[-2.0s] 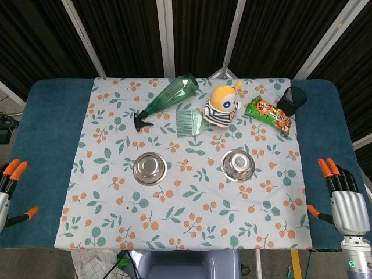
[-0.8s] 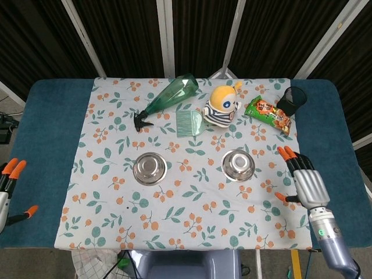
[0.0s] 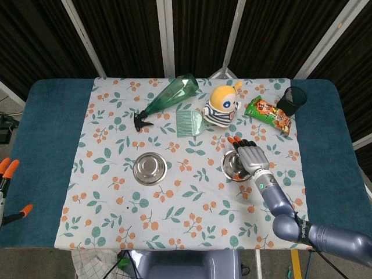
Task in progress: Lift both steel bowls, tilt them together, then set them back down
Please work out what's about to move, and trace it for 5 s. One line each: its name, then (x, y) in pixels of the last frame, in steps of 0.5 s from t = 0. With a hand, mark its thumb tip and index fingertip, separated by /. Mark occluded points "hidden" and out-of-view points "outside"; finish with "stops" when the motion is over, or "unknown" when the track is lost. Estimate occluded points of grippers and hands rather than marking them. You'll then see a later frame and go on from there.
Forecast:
steel bowl: (238, 165) (238, 165) (238, 165) (239, 166) (239, 162) (245, 159) (256, 152) (270, 148) (279, 148) (285, 148) (287, 148)
left robot hand: (32, 205)/(18, 160) (34, 205)/(20, 160) (33, 204)/(19, 160) (33, 204)/(19, 160) (34, 204)/(21, 160) (38, 203)/(26, 159) (63, 193)/(60, 150) (99, 182)/(104, 141) (131, 184)/(141, 145) (146, 183)/(157, 147) (151, 185)/(162, 154)
right robot hand: (234, 177)/(228, 138) (237, 181)/(230, 144) (233, 180)/(228, 145) (233, 179)/(226, 148) (233, 175)/(227, 147) (237, 172)/(233, 141) (248, 168)/(244, 133) (261, 163)/(259, 128) (270, 162)/(270, 127) (276, 160)/(276, 126) (277, 160)/(277, 127)

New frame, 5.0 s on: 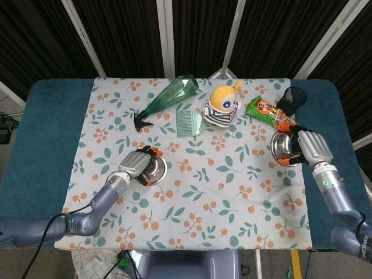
steel bowl: (150, 169) (149, 171) (146, 166) (145, 142) (141, 133) (150, 130) (162, 135) (172, 140) (179, 143) (186, 147) (178, 143)
steel bowl: (287, 148) (289, 148) (288, 146) (275, 137) (248, 127) (226, 128) (219, 131) (214, 136) (207, 141) (206, 142) (212, 141)
left robot hand: (151, 185)/(162, 154) (149, 185)/(159, 159) (149, 178)/(156, 152) (150, 156)/(148, 124) (144, 146)/(142, 114) (153, 144)/(152, 109) (164, 149)/(163, 115) (175, 154)/(175, 120) (182, 157)/(182, 122) (188, 162)/(189, 127) (180, 158)/(180, 123)
right robot hand: (277, 160)/(277, 127) (280, 160)/(280, 127) (278, 158)/(279, 124) (265, 151)/(267, 117) (239, 141)/(242, 105) (218, 141)/(219, 105) (210, 144)/(212, 107) (206, 149)/(206, 112) (200, 155)/(199, 117) (198, 156)/(197, 119) (204, 154)/(203, 117)

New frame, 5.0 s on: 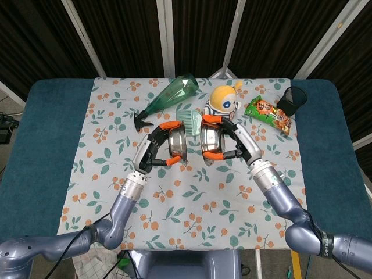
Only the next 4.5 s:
steel bowl: (178, 143) (185, 146) (185, 148) (183, 146) (173, 147) (150, 151) (150, 158) (156, 161) (155, 161) (158, 163)
steel bowl: (212, 141) (200, 146) (207, 144) (215, 141) (234, 142) (244, 150) (246, 155) (247, 159) (244, 161) (245, 164)
left robot hand: (180, 158)/(180, 123) (189, 162)/(189, 127) (189, 163)/(190, 127) (187, 162)/(187, 125) (177, 163)/(178, 128) (155, 165)/(155, 134) (156, 169)/(155, 143) (162, 172)/(161, 146) (158, 170)/(158, 142) (150, 167)/(151, 134)
right robot hand: (204, 154)/(203, 117) (194, 162)/(192, 124) (201, 158)/(199, 122) (208, 155)/(206, 119) (226, 156)/(224, 121) (238, 166)/(231, 135) (242, 170)/(232, 141) (242, 173)/(232, 144) (243, 172)/(236, 140) (250, 165)/(246, 127)

